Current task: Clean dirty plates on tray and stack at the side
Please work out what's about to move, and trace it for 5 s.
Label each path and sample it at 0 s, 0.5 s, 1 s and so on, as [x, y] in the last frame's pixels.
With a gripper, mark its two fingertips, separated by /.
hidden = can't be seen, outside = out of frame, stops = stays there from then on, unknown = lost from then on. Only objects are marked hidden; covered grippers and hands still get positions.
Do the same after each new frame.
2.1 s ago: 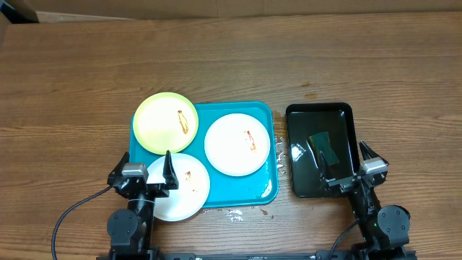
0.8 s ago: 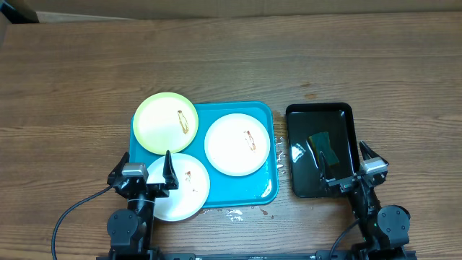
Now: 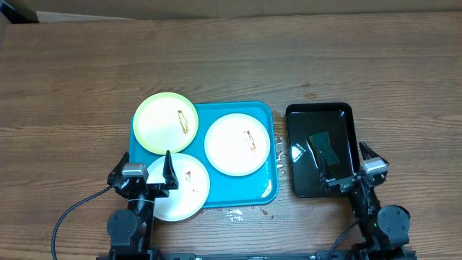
robot's left gripper: [129, 153]/[167, 152] [129, 153]/[167, 152] [129, 153]/[167, 152] [129, 153]/[167, 152] [129, 153]/[167, 152] [129, 153]/[167, 152] [129, 152]/[167, 151] [124, 136]/[167, 142] [151, 119]/[188, 115] [180, 142]/[199, 139] [195, 145]/[216, 143]
robot's right gripper: [322, 153]/[359, 143] [322, 153]/[359, 143] [322, 153]/[359, 143] [322, 153]/[359, 143] [322, 153]/[359, 143] [322, 153]/[359, 143] [319, 154]/[356, 143] [329, 154]/[367, 144] [324, 121]/[364, 119] [315, 121]/[347, 127] [312, 140]/[342, 146]

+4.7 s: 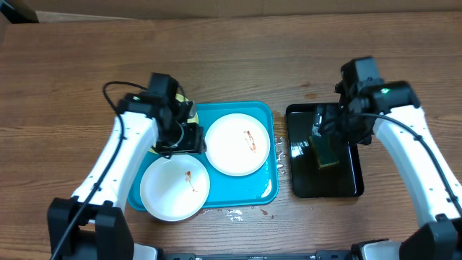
robot's left gripper: [187, 149]/[206, 148] [199, 143]/[220, 142] [198, 152]/[220, 150] [201, 149]/[218, 147] [202, 147]/[217, 146] stops
robot's right gripper: [314, 130]/[345, 136] [312, 146]/[341, 152] [313, 149]/[341, 155] [319, 162]/[335, 166] [319, 167]/[324, 168] [309, 158]/[334, 164] [311, 144]/[336, 149] [321, 146]/[322, 146] [312, 145]/[332, 149] [314, 144]/[335, 149] [322, 147]/[330, 149]

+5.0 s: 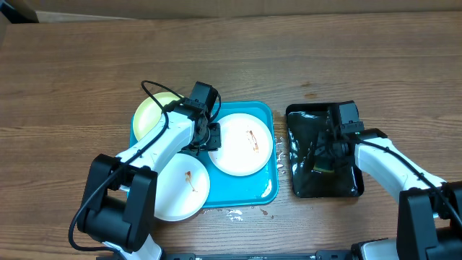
green and yellow sponge: [325, 156] [326, 157] [327, 160] [329, 164] [330, 159] [330, 155] [330, 152] [329, 149] [330, 148] [293, 132] [255, 122]
robot's right gripper: [322, 147]/[330, 149] [319, 158]/[344, 163] [325, 164]/[334, 165] [321, 162]/[337, 166] [329, 162]/[329, 162] [333, 146]/[333, 146] [333, 146]/[333, 146] [328, 144]/[329, 145] [329, 144]/[330, 144] [299, 119]/[299, 119] [253, 125]/[253, 125]

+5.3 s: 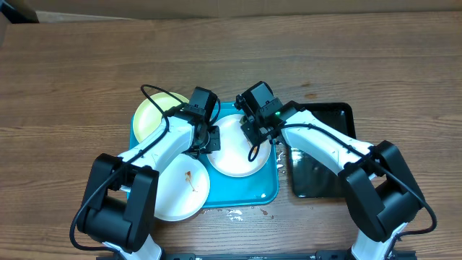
green and yellow sponge: [252, 132] [251, 134] [251, 135] [251, 136] [252, 138] [253, 139] [252, 140] [256, 132] [281, 134] [312, 151] [316, 155]
robot's right gripper: [255, 128]/[255, 128] [253, 131]/[256, 129] [255, 132]/[255, 131] [253, 139]/[253, 139] [254, 141]/[254, 141] [255, 144]/[255, 144] [253, 144]/[253, 144] [245, 149]/[245, 149] [286, 131]/[286, 131] [314, 153]/[316, 153] [311, 156]/[334, 159]

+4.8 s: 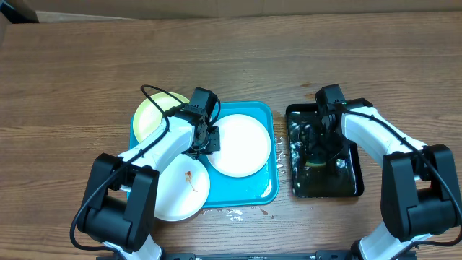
pinkish white plate: [238, 145] [238, 145] [238, 145] [238, 145] [238, 145] [238, 145] [238, 145] [237, 144] [234, 137] [230, 129] [232, 124]
robot's left gripper: [206, 148]/[209, 148] [204, 148]/[210, 148] [204, 148]/[210, 148] [204, 148]/[210, 148] [204, 149]/[210, 148] [204, 149]/[210, 148] [203, 149]/[211, 148] [207, 148]/[207, 148] [196, 140]/[196, 140] [196, 126]/[196, 126] [222, 123]/[222, 123]
robot's right gripper: [311, 153]/[330, 156] [308, 159]/[333, 162] [319, 165]/[320, 165] [306, 158]/[330, 161] [312, 153]/[317, 153] [312, 148]/[316, 149] [304, 159]/[333, 164] [302, 157]/[331, 161] [304, 151]/[334, 155] [310, 150]/[342, 156] [309, 150]/[342, 156]

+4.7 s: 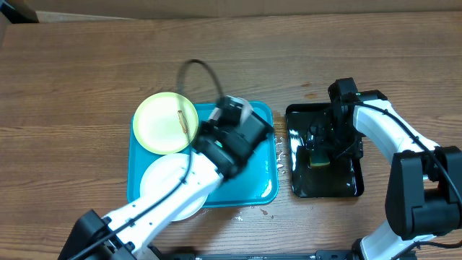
pinkish white plate: [229, 126] [234, 123] [240, 121] [203, 103] [127, 88] [87, 111] stops
robot's left gripper: [206, 124]/[206, 124] [222, 121]/[222, 121] [223, 119]/[223, 119] [196, 102]/[196, 102] [63, 118]/[63, 118] [56, 136]/[56, 136] [63, 135]/[77, 109] [145, 122]/[171, 104] [201, 147]/[214, 146] [213, 164]/[217, 164] [204, 177]/[213, 175]
robot's right gripper: [309, 150]/[342, 156] [308, 144]/[341, 150] [305, 129]/[337, 135] stops

